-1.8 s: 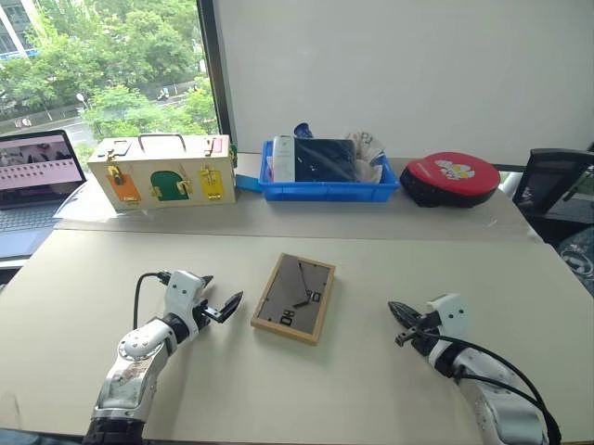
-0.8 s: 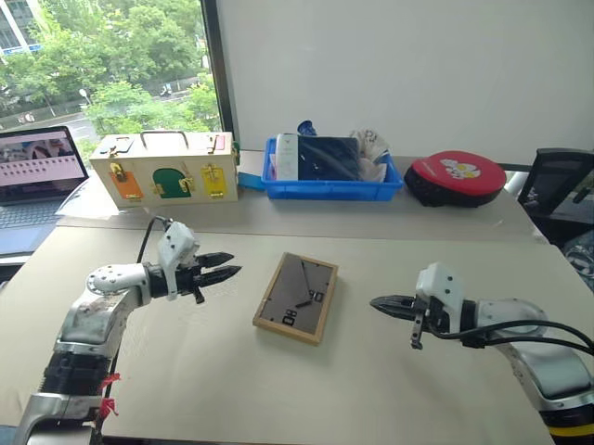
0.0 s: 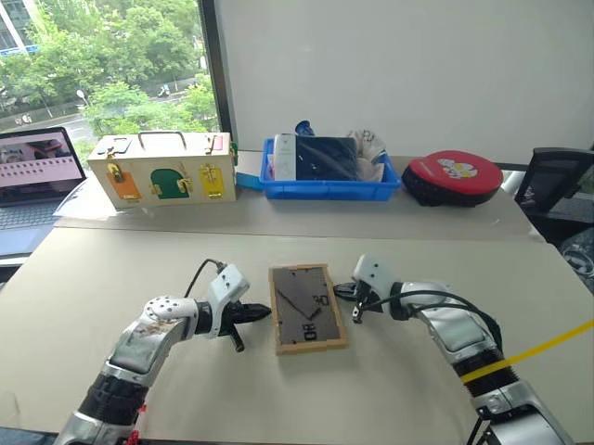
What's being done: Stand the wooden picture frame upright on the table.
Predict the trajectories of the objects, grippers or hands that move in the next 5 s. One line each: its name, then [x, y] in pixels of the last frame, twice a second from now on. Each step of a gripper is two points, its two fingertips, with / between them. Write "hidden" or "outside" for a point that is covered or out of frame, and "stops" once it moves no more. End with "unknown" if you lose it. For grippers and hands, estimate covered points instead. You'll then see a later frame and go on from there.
left gripper: [269, 309]/[271, 311] [273, 301]/[274, 303] [273, 299]/[275, 301] [271, 310]/[273, 313] [255, 317]/[256, 320] [234, 305]/[237, 307] [251, 299]/[256, 299] [261, 306]/[267, 304] [270, 310]/[276, 307] [289, 311]/[297, 308] [296, 313]/[304, 309]
right gripper: [333, 287]/[332, 290] [341, 307]/[340, 309] [343, 318]/[342, 321] [338, 311]/[337, 314] [346, 304]/[345, 307] [362, 308]/[360, 318] [367, 301]/[360, 326] [372, 292]/[365, 316] [360, 299]/[358, 309] [343, 308]/[342, 311] [339, 308]/[338, 311]

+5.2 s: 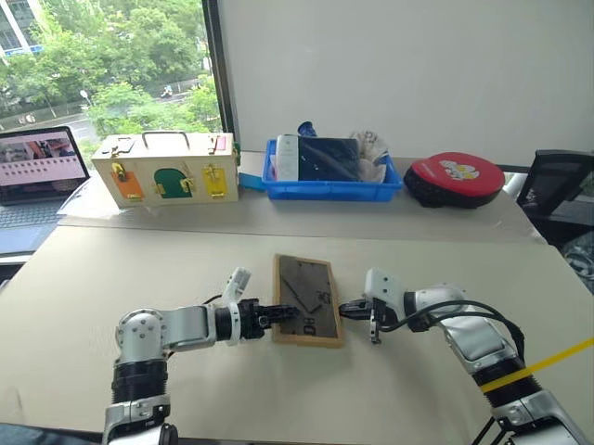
wooden picture frame: [305, 300] [305, 257] [312, 261] [323, 285] [329, 297] [330, 291] [328, 275] [326, 256] [328, 256] [326, 258] [337, 237]
left gripper: [295, 314]/[300, 311] [293, 271]/[297, 267] [301, 275]/[304, 272] [309, 298]/[313, 295] [313, 308]/[318, 306] [316, 302]/[321, 299] [313, 288]/[318, 284] [311, 269]/[316, 265] [313, 271]/[318, 267] [303, 278]/[311, 271] [247, 261]/[259, 263]
right gripper: [339, 308]/[338, 311] [356, 290]/[355, 292] [342, 247]/[335, 271] [336, 251]/[327, 274] [335, 255]/[324, 277] [341, 264]/[326, 296] [368, 248]/[359, 277] [383, 221]/[370, 248] [359, 223]/[358, 243] [349, 227]/[353, 242] [357, 237]/[356, 251]

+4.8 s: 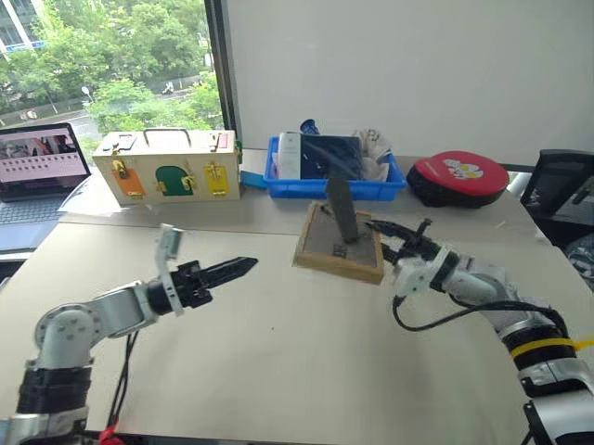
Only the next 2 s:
wooden picture frame: [340, 240] [334, 233] [331, 244] [328, 255] [326, 261]
left gripper: [250, 261]/[258, 261] [243, 260]/[261, 266] [239, 263]/[258, 272] [235, 266]/[254, 277] [218, 267]/[241, 283]
right gripper: [365, 222]/[367, 240] [344, 258]/[341, 268] [353, 278]/[346, 291] [362, 298]/[352, 314] [394, 305]/[379, 322]

